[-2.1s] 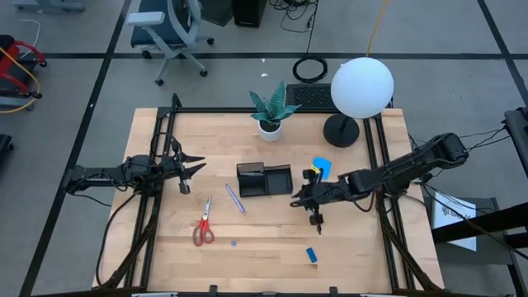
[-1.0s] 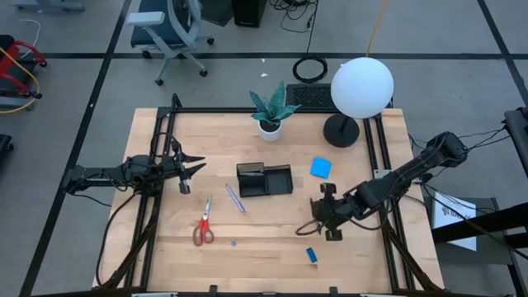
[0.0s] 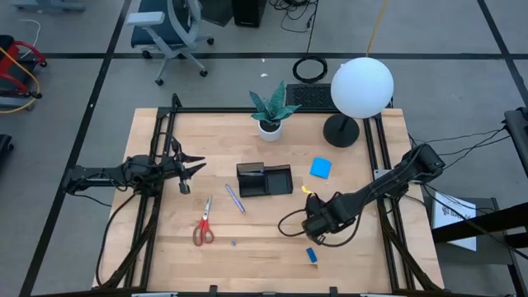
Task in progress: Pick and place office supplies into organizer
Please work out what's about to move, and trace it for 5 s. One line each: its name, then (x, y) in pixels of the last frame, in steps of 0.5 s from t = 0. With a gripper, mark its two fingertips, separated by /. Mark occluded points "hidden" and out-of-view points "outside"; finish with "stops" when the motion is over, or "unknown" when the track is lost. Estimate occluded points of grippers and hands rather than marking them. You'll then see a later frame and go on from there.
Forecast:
black pen: hidden (317, 220) (317, 220) (317, 220) (317, 220) (318, 219) (304, 205) (286, 188) (267, 171) (265, 162) (264, 157)
robot's right gripper: (322, 220)/(325, 217) (310, 218)/(318, 214) (307, 209)/(315, 205) (310, 209)/(316, 206) (310, 213)/(315, 210) (311, 212)/(312, 212) (304, 208)/(305, 208) (283, 186)/(283, 185) (263, 168)/(263, 166) (263, 156)/(263, 154) (263, 156)/(263, 155)

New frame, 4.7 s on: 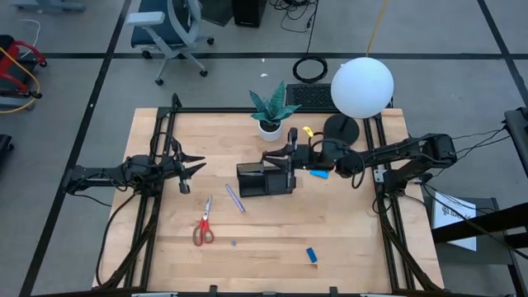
robot's left gripper: (205, 158)/(206, 163) (199, 152)/(200, 157) (196, 145)/(197, 153) (232, 148)/(235, 163) (250, 156)/(251, 170) (253, 158)/(253, 172) (262, 158)/(262, 172) (269, 158)/(269, 171) (269, 162)/(269, 165) (264, 166)/(265, 168) (261, 173)/(261, 175)
robot's right gripper: (263, 155)/(263, 154) (263, 154)/(263, 153) (265, 151)/(265, 150) (265, 154)/(265, 153) (264, 157)/(264, 156) (263, 158)/(263, 157) (263, 158)/(263, 157) (263, 158)/(263, 157) (263, 159)/(263, 157) (267, 165)/(267, 157) (273, 181)/(274, 177)

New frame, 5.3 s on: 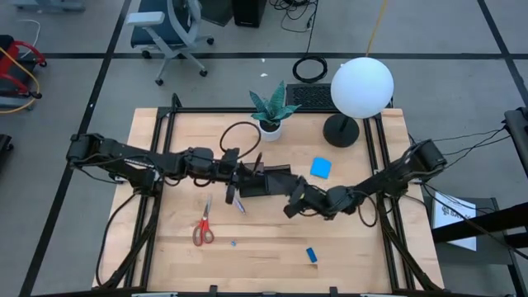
black pen: (256, 166) (257, 169) (260, 170) (260, 171) (260, 171) (259, 172) (263, 167) (268, 160) (267, 158) (260, 161) (256, 163)
robot's left gripper: (261, 177)/(261, 179) (261, 180)/(261, 182) (264, 181)/(264, 183) (267, 184)/(267, 186) (267, 185)/(267, 187) (267, 185)/(267, 187) (267, 186)/(267, 188) (267, 182)/(267, 187) (252, 173)/(251, 180) (230, 158)/(231, 165) (218, 142)/(220, 149)
robot's right gripper: (274, 172)/(273, 172) (267, 168)/(265, 170) (264, 174)/(262, 178) (262, 169)/(260, 173) (260, 172)/(259, 176) (257, 173)/(256, 177) (256, 168)/(255, 169) (260, 163)/(259, 163) (260, 153)/(261, 152) (251, 158)/(251, 157) (247, 165)/(247, 163)

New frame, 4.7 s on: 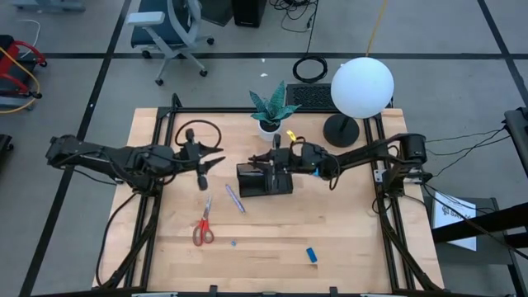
robot's left gripper: (224, 150)/(225, 156) (217, 141)/(220, 147) (219, 141)/(221, 147) (219, 141)/(221, 147) (221, 145)/(223, 151) (221, 146)/(223, 153) (223, 160)/(223, 167) (223, 178)/(221, 185) (234, 190)/(232, 196) (228, 193)/(225, 198) (229, 191)/(225, 196)
robot's right gripper: (249, 160)/(249, 158) (247, 163)/(247, 162) (247, 162)/(247, 161) (247, 163)/(247, 159) (249, 163)/(250, 159) (268, 179)/(267, 174) (269, 177)/(269, 172) (269, 172)/(269, 168) stops

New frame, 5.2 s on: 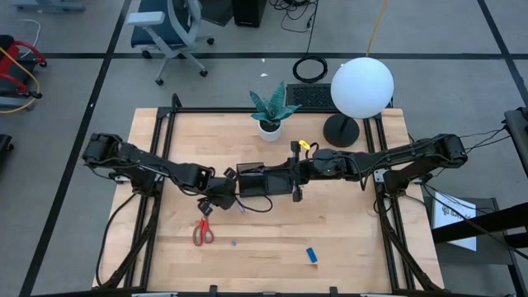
robot's left gripper: (231, 193)/(228, 197) (234, 190)/(231, 194) (232, 196)/(231, 197) (230, 197)/(230, 198) (230, 198)/(227, 202) (228, 199)/(226, 201) (226, 204)/(223, 207) (225, 205)/(222, 208) (223, 207)/(221, 210) stops

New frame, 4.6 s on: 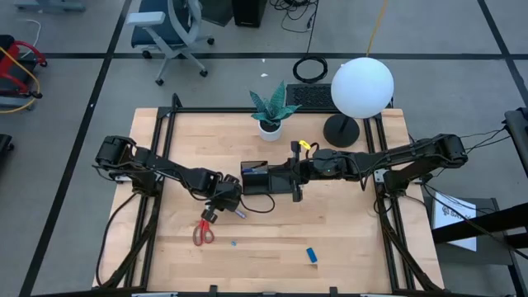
lavender pen: (232, 208) (232, 206) (231, 204) (232, 195) (231, 184) (237, 180) (244, 181) (248, 183) (251, 184) stops
robot's left gripper: (222, 209)/(222, 210) (221, 213)/(221, 214) (225, 210)/(224, 211) (228, 191)/(228, 193) (235, 181)/(235, 182) (242, 178)/(242, 179) (250, 180)/(250, 182) (252, 183)/(252, 184) (260, 184)/(259, 186) stops
robot's right gripper: (270, 172)/(270, 169) (269, 172)/(269, 169) (268, 170)/(268, 167) (267, 169)/(267, 166) (268, 185)/(266, 173) (271, 191)/(267, 168) (271, 191)/(267, 168) (263, 191)/(260, 169) (263, 190)/(260, 169) (263, 188)/(260, 172) (262, 186)/(261, 183)

